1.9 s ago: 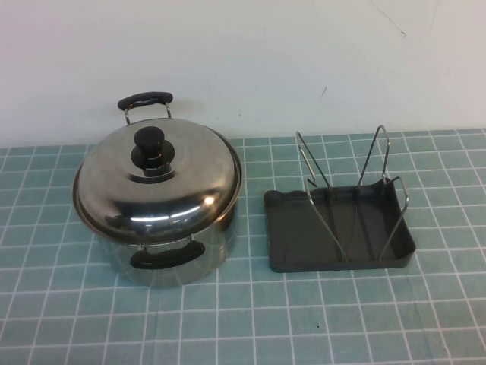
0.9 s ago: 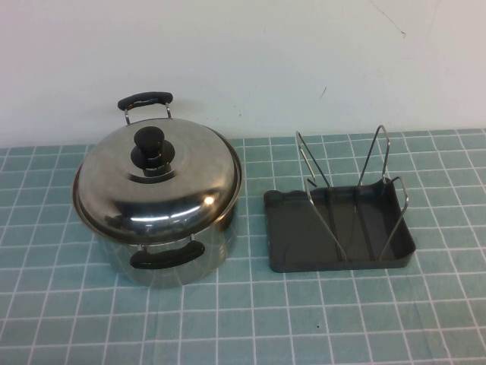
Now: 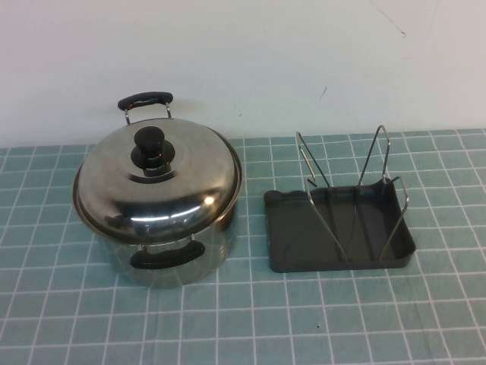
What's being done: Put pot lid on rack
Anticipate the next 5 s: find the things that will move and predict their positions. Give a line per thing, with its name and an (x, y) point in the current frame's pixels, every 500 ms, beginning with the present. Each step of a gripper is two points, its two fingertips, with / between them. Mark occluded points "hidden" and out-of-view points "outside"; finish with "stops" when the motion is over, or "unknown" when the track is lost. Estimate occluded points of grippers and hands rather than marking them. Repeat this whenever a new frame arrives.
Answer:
steel pot lid with black knob: (157, 179) (157, 179) (157, 179) (157, 179) (157, 179) (157, 179) (170, 162) (235, 132) (347, 112) (388, 133) (406, 148)
robot's left gripper: outside outside outside outside (95, 101)/(138, 119) (125, 125)/(162, 140) (157, 131)/(177, 139) (193, 42)/(215, 59) (330, 24)/(357, 44) (357, 29)/(385, 49) (372, 55)/(400, 80)

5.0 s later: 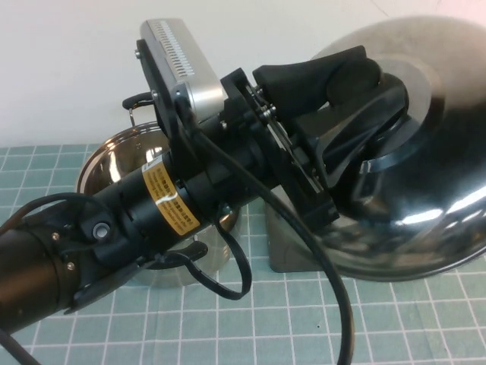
steel pot lid with black knob: (406, 148) (428, 141) (465, 181) (465, 88) (363, 77) (349, 104) (349, 131) (346, 156) (352, 168) (352, 172) (352, 173)
robot's left gripper: (372, 55)/(400, 80) (377, 73)/(409, 103) (313, 69)/(369, 98) (198, 64)/(200, 65) (213, 168)/(214, 168) (203, 209)/(203, 209) (223, 208)/(223, 208) (235, 225)/(236, 225) (242, 225)/(242, 226) (148, 159)/(148, 159) (133, 217)/(133, 217)
robot's right gripper: outside outside outside outside (345, 39)/(345, 39) (345, 76)/(345, 76) (336, 117)/(337, 117) (332, 133)/(333, 133) (328, 126)/(349, 131) (378, 55)/(393, 68) outside

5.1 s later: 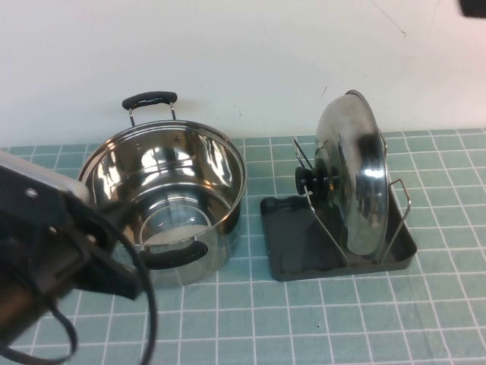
robot's left gripper: (123, 201)/(123, 201) outside (109, 187)/(109, 187) (40, 297)/(40, 298) outside (1, 344)/(1, 344) outside outside stops

